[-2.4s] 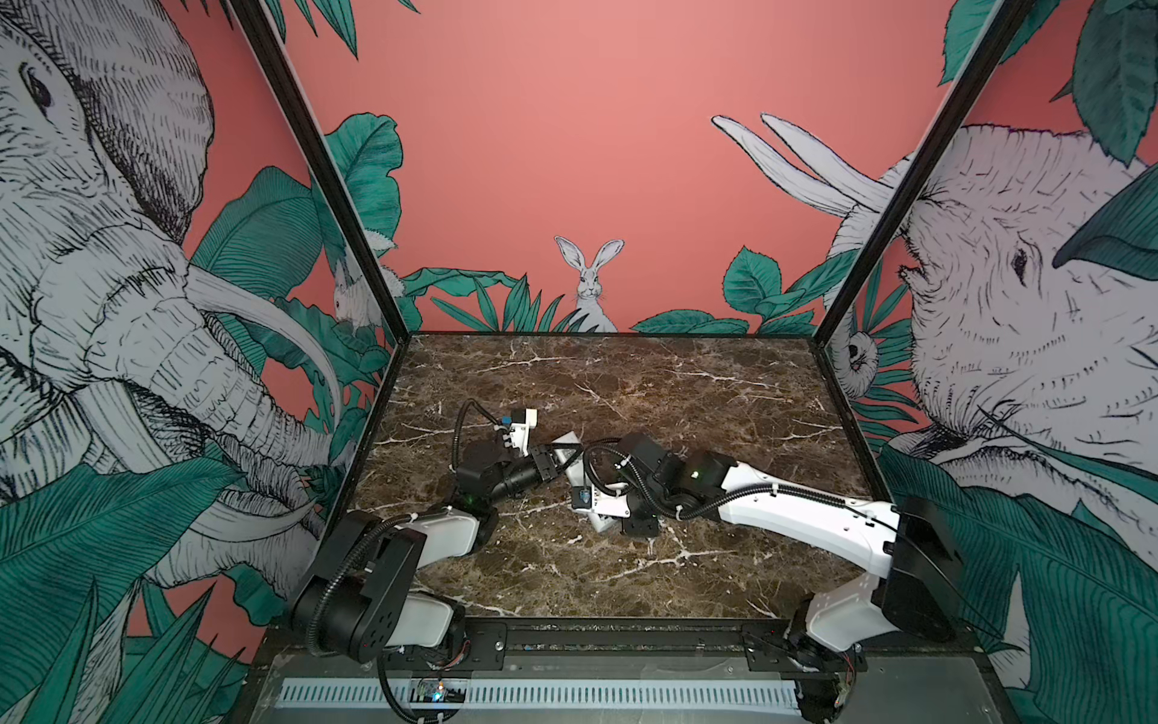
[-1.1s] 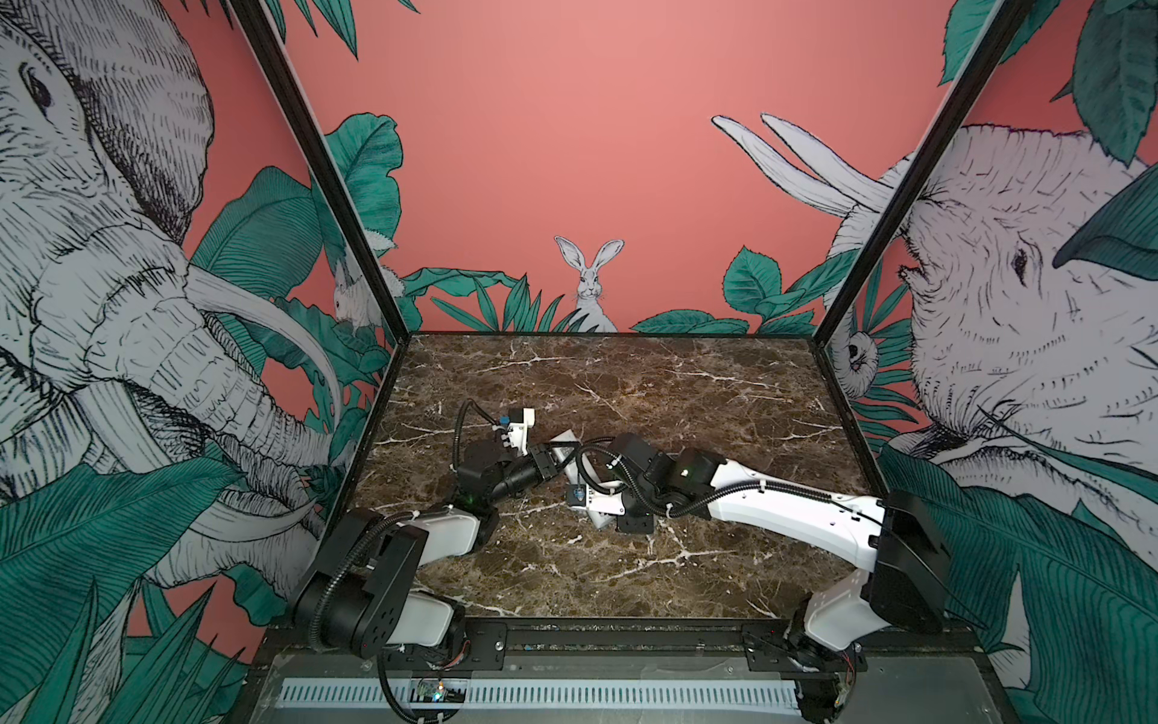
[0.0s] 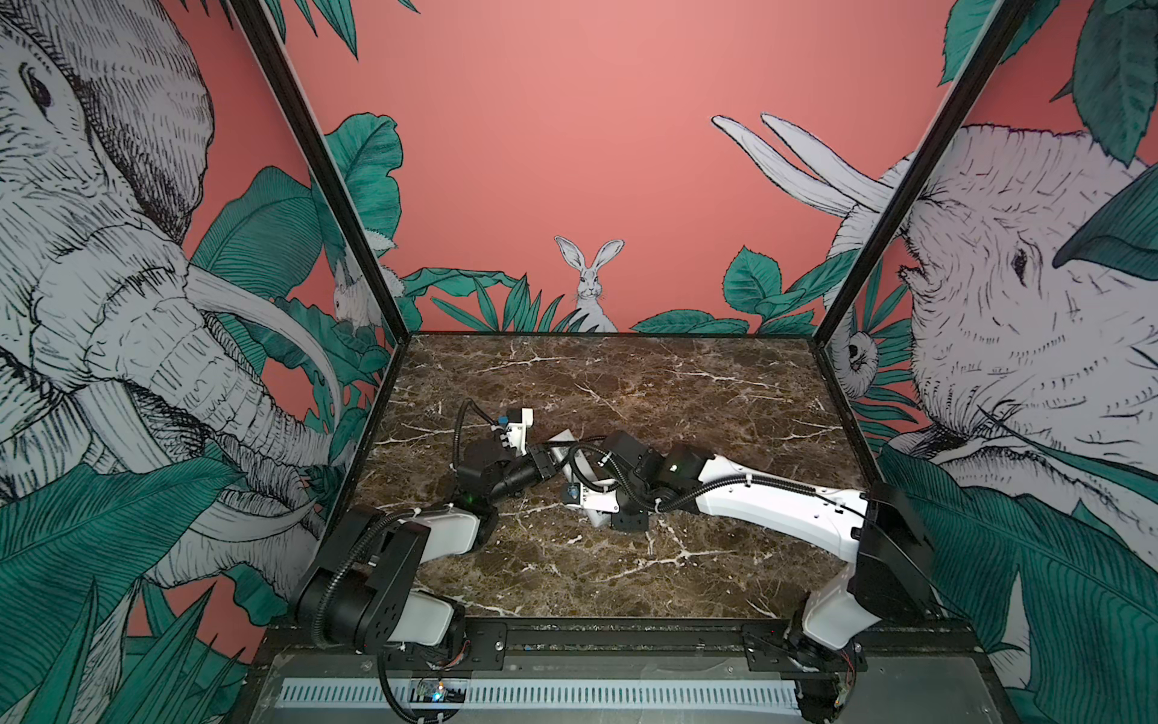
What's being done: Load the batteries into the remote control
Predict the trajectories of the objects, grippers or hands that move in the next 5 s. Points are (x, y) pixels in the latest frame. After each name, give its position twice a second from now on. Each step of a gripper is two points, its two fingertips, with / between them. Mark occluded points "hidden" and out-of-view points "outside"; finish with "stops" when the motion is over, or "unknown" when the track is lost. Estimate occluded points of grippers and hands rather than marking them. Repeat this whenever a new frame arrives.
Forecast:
white remote control: (583, 480) (581, 478) (581, 478) (581, 479) (581, 482) (583, 486) (582, 489) (576, 493) (571, 497) stops
small dark battery: hidden hidden hidden hidden hidden (597, 507) (595, 509) (591, 513) (584, 517) (578, 521) (575, 522)
robot's left gripper: (578, 449)/(580, 447) (576, 448)/(578, 446) (576, 447)/(578, 446) (578, 450)/(580, 448) (578, 452)/(580, 450) (581, 456)/(583, 454) (576, 458)/(579, 456) (571, 459)/(574, 458) (566, 464)/(569, 463) stops
robot's right gripper: (606, 507)/(606, 507) (604, 505)/(604, 505) (604, 505)/(604, 505) (597, 497)/(597, 497) (594, 495)/(594, 495) (595, 497)/(596, 488) (606, 498)/(612, 479) (619, 477)/(636, 456) (628, 482)/(651, 467) (635, 487)/(659, 476) (633, 488)/(656, 478)

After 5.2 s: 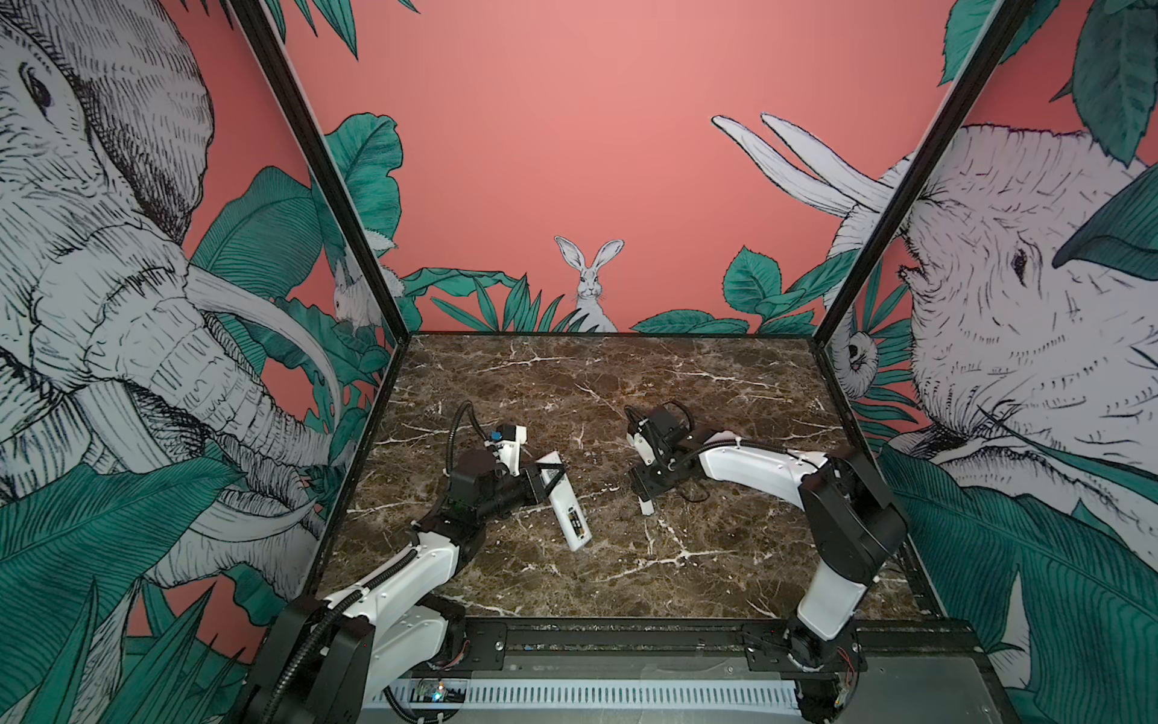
robot's right gripper: (633, 488)/(656, 479) (631, 490)/(651, 482) (631, 492)/(648, 486) (627, 494)/(640, 487) (624, 496)/(633, 491) (621, 500)/(627, 496) (626, 513)/(633, 507) stops

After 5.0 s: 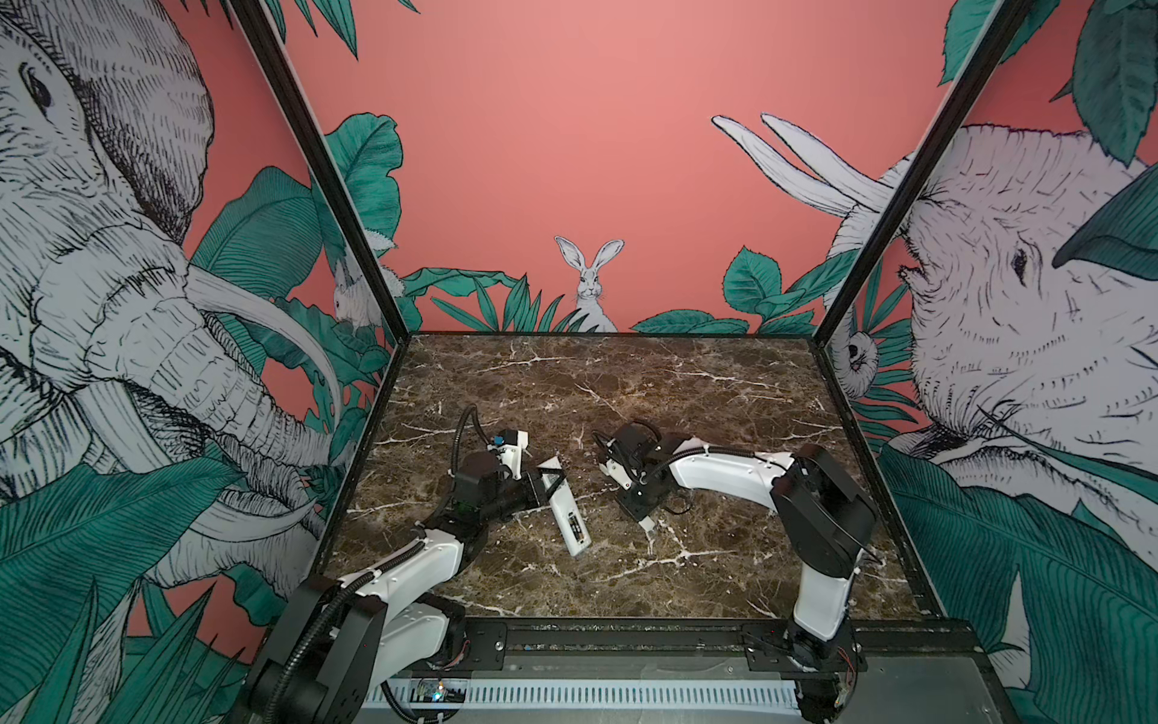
white remote control: (565, 505) (565, 497) (565, 487) stops
white battery cover: (644, 521) (641, 504) (630, 497) (606, 496) (594, 497) (586, 498) (582, 498) stops
small dark battery: (577, 529) (577, 519) (579, 505) (579, 500) (579, 498) (579, 496) hidden hidden hidden hidden hidden
robot's left gripper: (560, 475)/(565, 474) (558, 468)/(563, 467) (555, 456)/(559, 454) stops
robot's right gripper: (627, 512)/(634, 507) (624, 486)/(631, 481) (616, 478)/(622, 473) (593, 479)/(600, 473) (583, 481)/(589, 475) (579, 487)/(585, 480) stops

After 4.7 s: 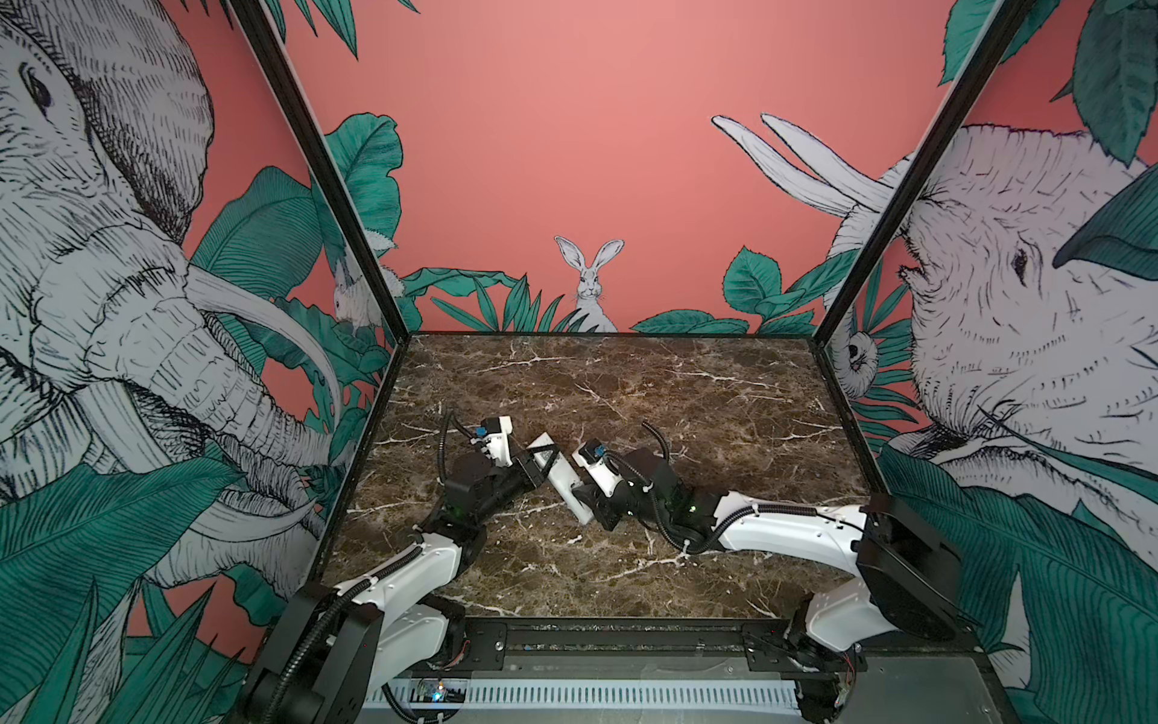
robot's right gripper: (573, 492)/(579, 485) (573, 493)/(579, 486) (571, 491)/(577, 485) (571, 491)/(577, 485) (571, 491)/(577, 484) (571, 491)/(577, 483) (569, 494)/(578, 483) (566, 497)/(581, 480) (565, 498)/(584, 475) (576, 481)/(596, 464) (578, 484)/(596, 469)

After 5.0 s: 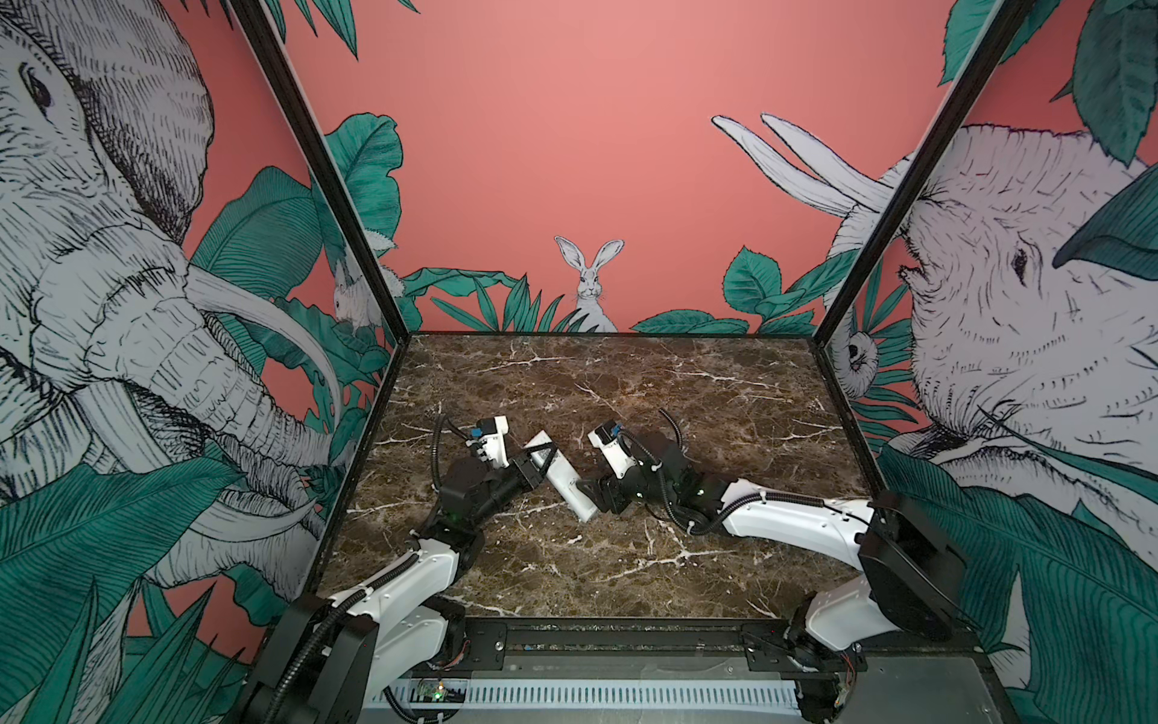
robot's right gripper: (578, 484)/(596, 469) (576, 485)/(594, 471) (576, 487)/(593, 473) (575, 488)/(592, 474) (576, 490)/(594, 475) (576, 492)/(599, 471) (564, 502)/(589, 476) (562, 506)/(586, 480) (563, 508)/(582, 487) stops

